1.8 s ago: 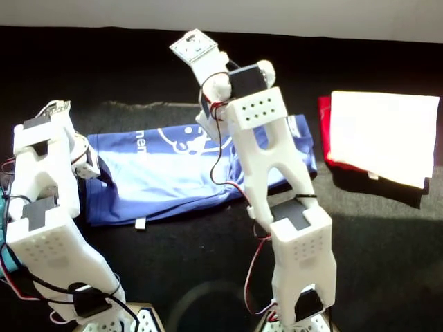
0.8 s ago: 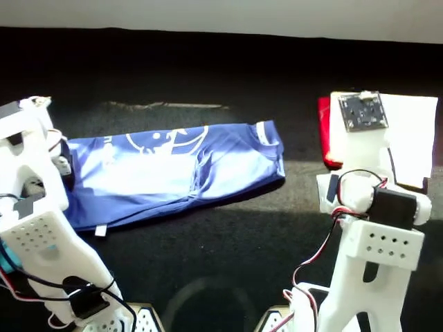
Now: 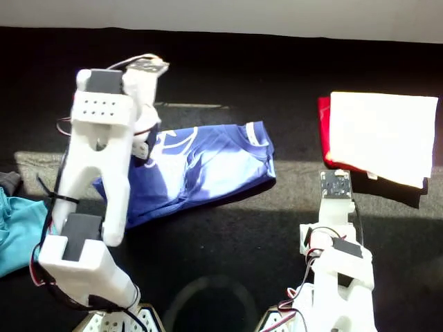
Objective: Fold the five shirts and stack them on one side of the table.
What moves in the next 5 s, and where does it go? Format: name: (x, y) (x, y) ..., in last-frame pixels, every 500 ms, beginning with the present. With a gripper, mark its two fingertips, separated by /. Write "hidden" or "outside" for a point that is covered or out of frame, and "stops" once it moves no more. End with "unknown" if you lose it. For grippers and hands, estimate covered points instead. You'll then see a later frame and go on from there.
blue shirt with white print: (186, 170) (211, 168) (214, 167) (217, 166) (221, 168) (221, 168) (219, 165) (215, 162) (215, 162) (213, 162) (210, 162)
left gripper: (134, 161)/(141, 161) (208, 167)/(214, 169) (226, 160)/(232, 163) (245, 154)/(251, 156) (224, 137)/(236, 138) (238, 145)/(248, 148) (233, 140)/(242, 142) (219, 129)/(227, 130) (189, 125)/(199, 126) (156, 136)/(165, 136) (149, 142)/(158, 142)
right gripper: (317, 234)/(325, 234) (318, 233)/(327, 233) (318, 233)/(327, 233) (318, 233)/(327, 233) (318, 233)/(327, 233) (318, 233)/(327, 233) (318, 233)/(327, 233) (318, 233)/(327, 233) (313, 217)/(322, 217) (290, 198)/(300, 196) (266, 194)/(277, 191)

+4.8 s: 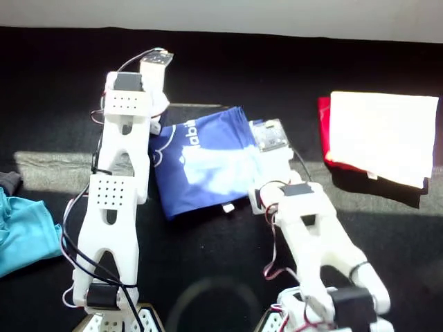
left gripper: (149, 136)/(157, 136) (151, 152)/(159, 153) (152, 168)/(161, 170) (155, 189)/(164, 191) (160, 191)/(169, 193) (166, 194)/(174, 196) (169, 195)/(176, 197) stops
right gripper: (267, 205)/(277, 203) (264, 177)/(277, 175) (261, 149)/(278, 147) (254, 126)/(275, 123) (257, 125)/(274, 123) (260, 125)/(273, 123) (247, 128)/(259, 126) (244, 136)/(257, 133) (246, 139)/(257, 136) (246, 140)/(257, 137) (245, 136)/(255, 134)

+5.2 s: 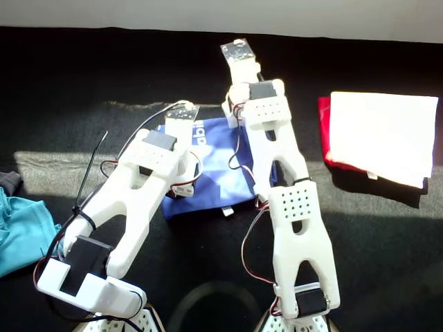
blue shirt with white print: (216, 165) (217, 164) (219, 163) (223, 163) (223, 163) (223, 163) (226, 161) (243, 152) (260, 143) (295, 131) (342, 116)
left gripper: (169, 195)/(176, 197) (169, 195)/(176, 197) (169, 195)/(176, 197) (168, 190)/(176, 192) (152, 185)/(160, 187) (149, 184)/(157, 186) (147, 184)/(155, 186) (138, 186)/(146, 187) (128, 187)/(137, 188) (124, 187)/(132, 189) (123, 187)/(131, 188)
right gripper: (244, 134)/(254, 131) (248, 132)/(257, 129) (252, 129)/(261, 127) (261, 129)/(270, 127) (262, 128)/(276, 126) (255, 145)/(275, 142) (256, 154)/(274, 151) (272, 142)/(286, 139) (288, 129)/(298, 128) (322, 116)/(330, 116) (367, 102)/(375, 104)

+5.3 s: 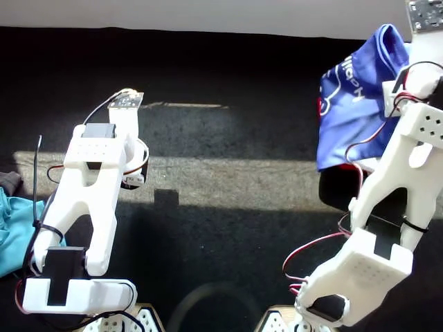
blue shirt with white print: (370, 108) (367, 128) (374, 130) stops
turquoise shirt with black print: (19, 234) (19, 234) (19, 234) (19, 234) (19, 234) (19, 234) (19, 234) (43, 224) (81, 207) (128, 206) (148, 209)
left gripper: (123, 187)/(131, 188) (123, 187)/(131, 188) (123, 187)/(131, 188) (120, 187)/(129, 189) (56, 187)/(65, 186) outside outside outside (142, 192)/(150, 191) (169, 185)/(183, 180) (131, 186)/(149, 183)
right gripper: (395, 93)/(402, 96) (395, 121)/(402, 124) (406, 126)/(414, 128) (422, 130)/(432, 134) (421, 120)/(434, 124) (407, 115)/(421, 119) (376, 166)/(389, 169) (356, 201)/(369, 203) (350, 201)/(363, 203) (347, 201)/(360, 203) (327, 202)/(340, 202)

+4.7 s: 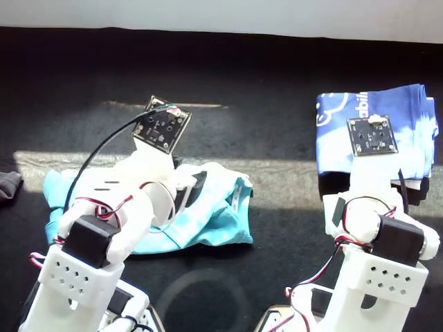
turquoise shirt with black print: (148, 209) (148, 209) (148, 209) (148, 209) (149, 209) (154, 209) (161, 211) (168, 213) (172, 214) stops
left gripper: (187, 180)/(206, 173) (96, 198)/(114, 194) (46, 220)/(64, 220) (36, 227)/(53, 229) (38, 226)/(55, 228) (51, 218)/(67, 219) (83, 200)/(99, 201) (115, 182)/(131, 184) (135, 172)/(149, 174) (134, 174)/(142, 175) (133, 173)/(141, 175)
right gripper: (347, 201)/(360, 203) (286, 204)/(299, 200) (207, 231)/(221, 220) (185, 239)/(195, 229) (197, 217)/(203, 212) (236, 179)/(242, 174) (263, 193)/(269, 189) (290, 208)/(296, 204) (307, 215)/(312, 211) (304, 218)/(310, 214) (301, 225)/(307, 221)

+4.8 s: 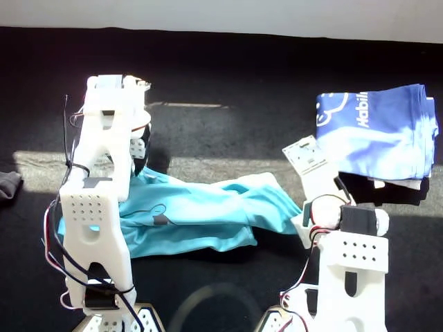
turquoise shirt with black print: (172, 214) (172, 214) (171, 213) (191, 191) (211, 169) (215, 165) (232, 169) (229, 189) (235, 204) (227, 239) (208, 189)
left gripper: (132, 174)/(137, 175) (136, 172)/(147, 175) (131, 171)/(136, 171) (115, 137)/(121, 137) (99, 104)/(107, 102) (55, 91)/(65, 93) (26, 114)/(39, 116) (8, 139)/(22, 141) (10, 155)/(24, 157) (2, 188)/(13, 186) (23, 124)/(35, 125)
right gripper: (301, 225)/(307, 221) (301, 225)/(307, 221) (301, 225)/(307, 221) (321, 162)/(328, 159) (341, 99)/(350, 97) (368, 66)/(378, 64) (416, 63)/(430, 55) (434, 92)/(442, 87) (442, 117)/(442, 113) (442, 180)/(442, 176) (368, 71)/(378, 65)

